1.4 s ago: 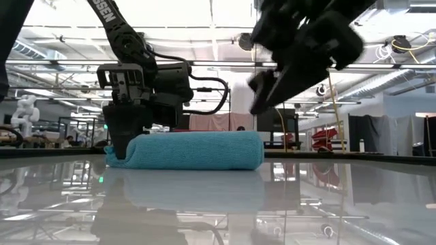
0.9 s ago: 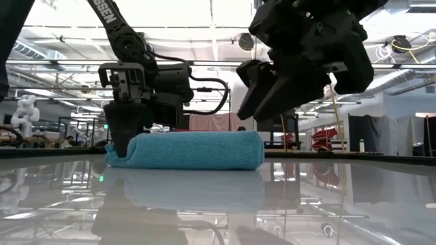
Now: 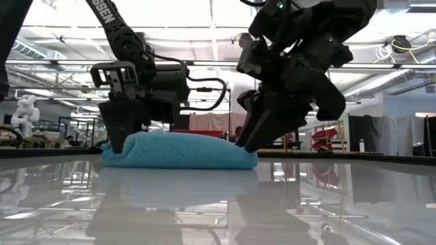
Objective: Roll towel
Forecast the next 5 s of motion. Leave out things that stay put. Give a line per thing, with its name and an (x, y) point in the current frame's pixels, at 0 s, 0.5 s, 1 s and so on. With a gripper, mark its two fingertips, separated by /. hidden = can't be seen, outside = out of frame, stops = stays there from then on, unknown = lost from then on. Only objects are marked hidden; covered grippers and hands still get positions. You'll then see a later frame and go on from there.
blue towel: (179, 151) (180, 151) (181, 151) (182, 152) (195, 151) (207, 152) (209, 152) (208, 151) (208, 151) (210, 154) (211, 152)
robot's left gripper: (122, 160)/(119, 152) (142, 137)/(128, 120) (159, 121)/(135, 119) (140, 167)/(113, 165) (140, 166)/(136, 166) (144, 165)/(138, 164) (157, 165)/(139, 166) (161, 147)/(137, 153) (181, 111)/(151, 114) (180, 161)/(151, 167) (181, 162)/(154, 167)
robot's right gripper: (242, 152)/(234, 149) (245, 162)/(237, 162) (243, 163)/(237, 164) (241, 161)/(238, 165) (249, 175)/(249, 176) (264, 158)/(264, 160) (268, 167)/(269, 169) (264, 172)/(266, 174) (263, 172)/(265, 174) (263, 171)/(264, 174) (260, 109)/(262, 128)

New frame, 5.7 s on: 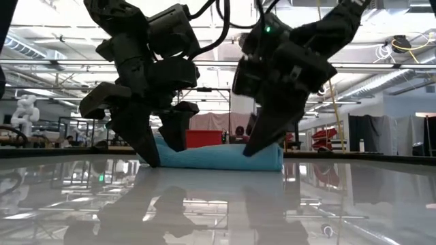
robot's left gripper: (182, 162)/(155, 166) (180, 161)/(153, 164) (192, 106)/(169, 103) (181, 42)/(171, 33) (143, 45)/(136, 34) (119, 82)/(116, 67) (114, 95)/(115, 79) (113, 100)/(115, 84) stops
robot's right gripper: (244, 147)/(241, 156) (248, 162)/(247, 172) (249, 63)/(245, 78) outside/(287, 5) outside (352, 27)/(347, 37) (346, 75)/(342, 84) (344, 80)/(341, 88) stops

